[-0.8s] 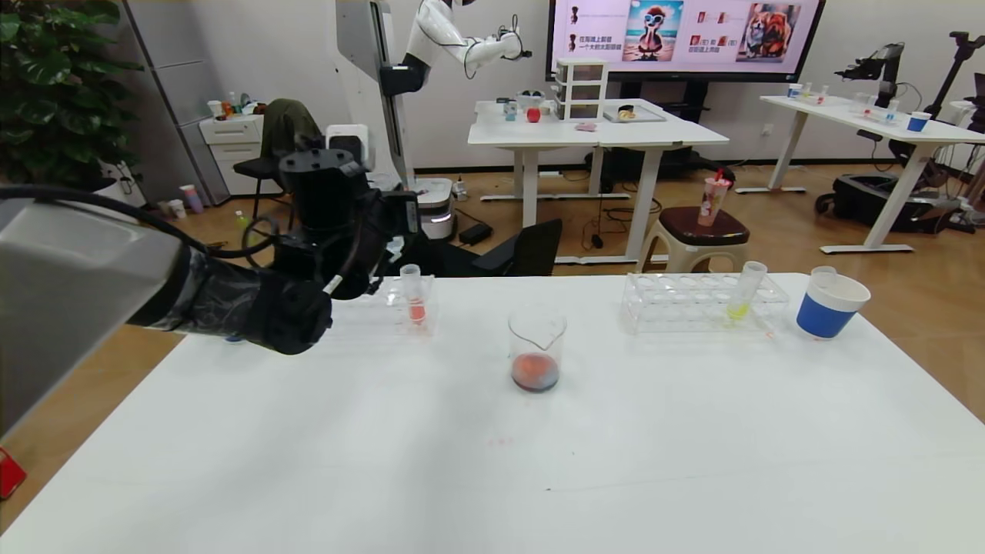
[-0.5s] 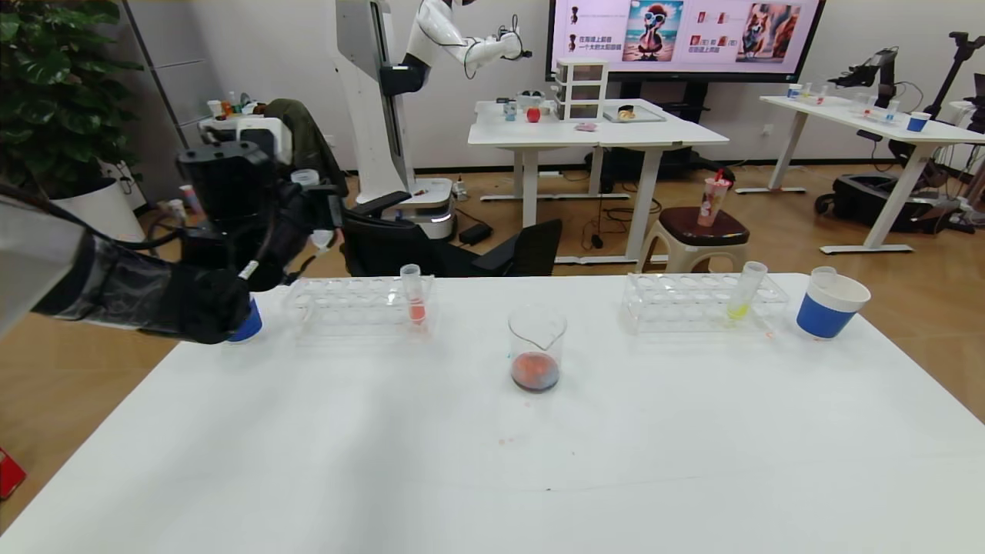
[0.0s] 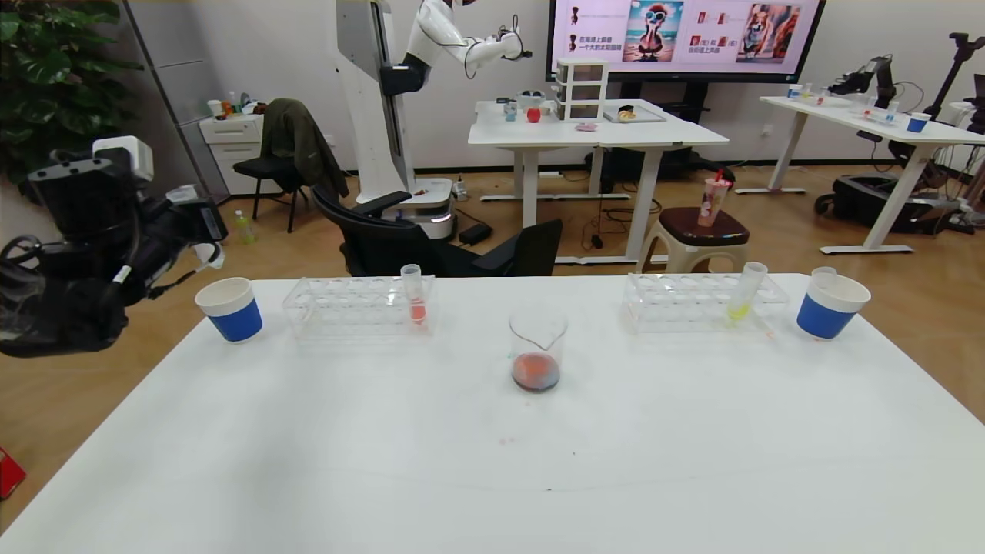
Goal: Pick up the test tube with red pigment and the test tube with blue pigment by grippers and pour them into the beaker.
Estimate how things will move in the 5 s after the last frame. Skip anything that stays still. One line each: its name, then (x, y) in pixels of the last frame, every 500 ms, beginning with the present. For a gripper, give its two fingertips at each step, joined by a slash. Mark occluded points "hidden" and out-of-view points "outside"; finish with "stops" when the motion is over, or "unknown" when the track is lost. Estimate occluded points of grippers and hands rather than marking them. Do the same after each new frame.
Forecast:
empty clear test tube: (199, 228) (202, 250) (209, 272) (218, 292) (225, 298) (231, 303) stops
robot's left gripper: (195, 204)/(216, 201) (199, 226)/(219, 223) (203, 261)/(221, 257) (210, 271)/(228, 267) (190, 279)/(249, 267) (213, 231)/(279, 221) (223, 171)/(301, 170) (73, 154)/(194, 166) outside outside outside

